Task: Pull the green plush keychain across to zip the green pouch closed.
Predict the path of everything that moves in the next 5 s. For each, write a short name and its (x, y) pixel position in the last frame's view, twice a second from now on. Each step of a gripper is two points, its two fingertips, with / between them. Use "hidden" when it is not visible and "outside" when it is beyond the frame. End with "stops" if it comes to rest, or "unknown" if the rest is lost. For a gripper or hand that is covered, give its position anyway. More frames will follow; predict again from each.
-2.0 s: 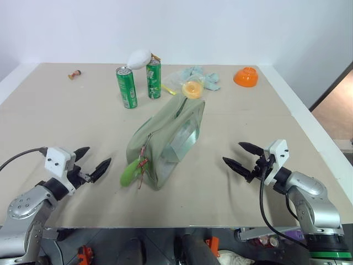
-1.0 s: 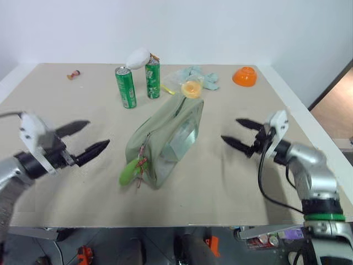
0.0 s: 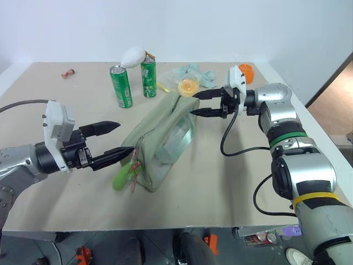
green pouch: (161, 140) (158, 141) (173, 136) (163, 139) (163, 139) (163, 140) stops
green plush keychain: (125, 175) (118, 164) (120, 130) (113, 122) (113, 122) (113, 122) (114, 124) (112, 126) (112, 123) (132, 85) (160, 109)
left gripper: (121, 125)/(135, 148) (115, 125)/(130, 147) (111, 128)/(126, 149) (113, 128)/(126, 148) (106, 125)/(122, 142) (93, 128)/(112, 139) (102, 127)/(117, 142) (107, 123)/(118, 139) (114, 129)/(116, 131) (125, 94)/(127, 98) (148, 107)/(148, 116)
right gripper: (192, 96)/(190, 112) (199, 103)/(196, 108) (221, 120)/(217, 125) (209, 129)/(204, 137) (210, 134)/(204, 138) (211, 138)/(205, 142) stops

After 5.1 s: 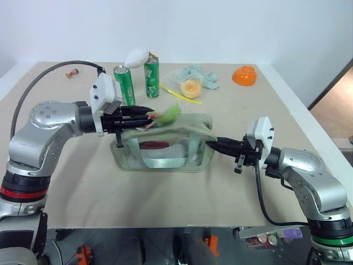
green pouch: (163, 142) (161, 142) (159, 142) (159, 142) (160, 142) (162, 141) (163, 142) (167, 142) (172, 140) stops
green plush keychain: (168, 115) (140, 146) (132, 148) (132, 147) (135, 145) (137, 143) (139, 142) (143, 143) (145, 144) stops
left gripper: (154, 110)/(153, 121) (123, 96)/(133, 119) (104, 106)/(119, 130) (102, 125)/(116, 144) (109, 128)/(119, 142) (116, 132)/(122, 139) (121, 134)/(124, 137) (126, 134)/(129, 137) (131, 133)/(133, 136) stops
right gripper: (211, 138)/(205, 142) (209, 138)/(203, 142) (208, 137)/(202, 142) (207, 137)/(201, 142) (208, 137)/(203, 144) (210, 137)/(204, 145) (208, 126)/(202, 141) (177, 116)/(170, 140) (157, 135)/(148, 154) (155, 130)/(145, 149) (151, 130)/(143, 147)

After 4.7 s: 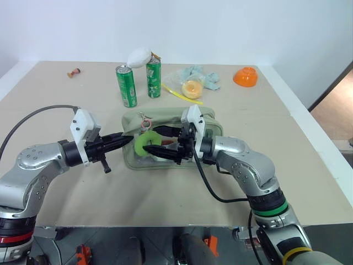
green plush keychain: (148, 142) (147, 144) (156, 135) (165, 127) (172, 122) (184, 121) (191, 120) (188, 114) (185, 108) (188, 104) (205, 101)
left gripper: (131, 134)/(134, 137) (132, 134)/(135, 137) (133, 133)/(136, 137) (134, 133)/(137, 136) (135, 132)/(138, 135) (136, 128)/(138, 130) stops
right gripper: (152, 129)/(142, 147) (151, 131)/(143, 147) (161, 125)/(155, 137) (171, 118)/(167, 126) (179, 114)/(175, 121) (191, 113)/(188, 119) (197, 112)/(195, 116) (194, 106)/(192, 110) (191, 99)/(189, 104) (194, 95)/(191, 100) (210, 91)/(207, 97)

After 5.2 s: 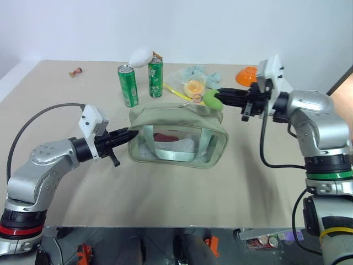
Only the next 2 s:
green plush keychain: (212, 100) (250, 113) (250, 142) (238, 153) (224, 160)
right gripper: (217, 90)/(214, 96) (257, 105)/(254, 110) (256, 135)/(252, 140) (243, 146)/(239, 150) (227, 151)/(224, 155)

